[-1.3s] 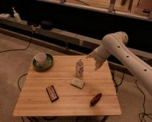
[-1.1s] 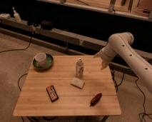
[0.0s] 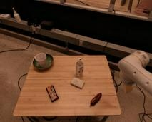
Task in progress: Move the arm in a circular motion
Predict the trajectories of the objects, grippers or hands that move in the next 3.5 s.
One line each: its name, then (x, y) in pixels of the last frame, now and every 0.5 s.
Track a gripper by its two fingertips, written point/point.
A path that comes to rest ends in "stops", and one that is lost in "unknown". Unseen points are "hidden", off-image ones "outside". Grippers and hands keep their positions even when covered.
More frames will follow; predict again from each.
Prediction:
robot's right gripper: (127, 89)/(122, 75) (121, 111)/(116, 92) (103, 104)/(97, 86) (95, 94)/(88, 77) (84, 83)/(76, 69) (82, 71)/(73, 59) (92, 66)/(83, 55) (104, 67)/(97, 56)

